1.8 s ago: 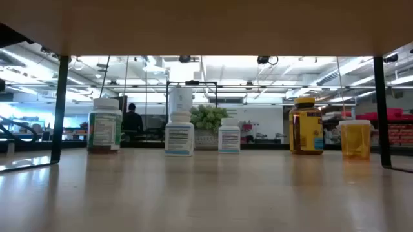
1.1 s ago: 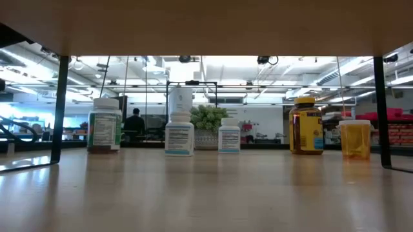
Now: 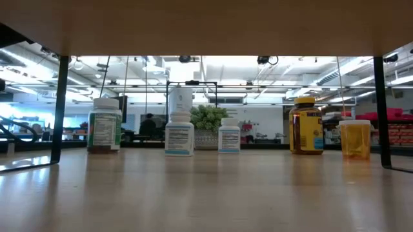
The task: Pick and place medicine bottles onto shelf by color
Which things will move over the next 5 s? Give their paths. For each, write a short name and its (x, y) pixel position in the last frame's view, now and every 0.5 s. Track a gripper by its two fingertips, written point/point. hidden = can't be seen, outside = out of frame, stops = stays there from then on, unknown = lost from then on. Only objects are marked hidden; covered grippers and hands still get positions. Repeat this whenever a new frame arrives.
left gripper: outside outside outside outside outside outside outside outside (111, 77)/(119, 72) (103, 93)/(104, 92) (109, 101)/(100, 102)

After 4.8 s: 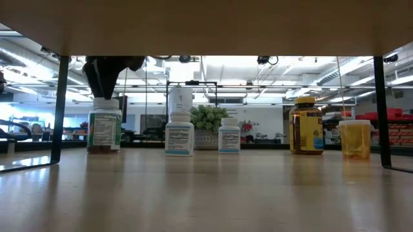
green-labeled bottle with white cap: (105, 126) (106, 126) (108, 126) (115, 108) (125, 81) hidden hidden hidden hidden hidden hidden
left gripper: (108, 100)/(99, 101) (110, 102)/(102, 102) (113, 104)/(105, 103) (115, 105)/(106, 104) outside outside outside outside outside outside outside

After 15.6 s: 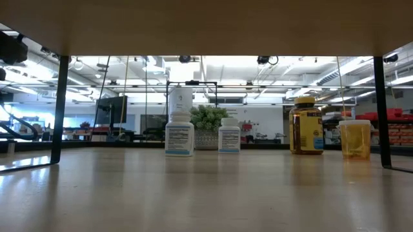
right gripper: outside outside outside outside outside outside outside outside outside (289, 65)/(296, 69) (293, 64)/(308, 75)

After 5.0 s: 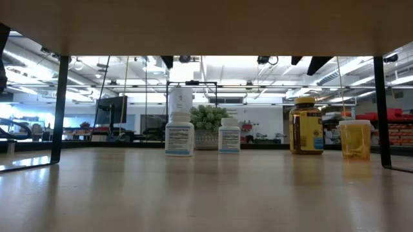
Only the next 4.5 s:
white bottle with blue-striped label: (179, 134) (179, 134) (179, 134) (179, 134) (179, 134) (178, 134) (179, 123) (190, 69) hidden hidden
left gripper: (169, 70)/(172, 68) (176, 96)/(178, 94) (188, 108)/(189, 106) (185, 111)/(186, 108) (182, 115)/(185, 113) (178, 119)/(185, 117) (177, 124)/(183, 121) outside outside outside
right gripper: (293, 64)/(308, 75) (272, 66)/(286, 77) (267, 74)/(282, 85) stops

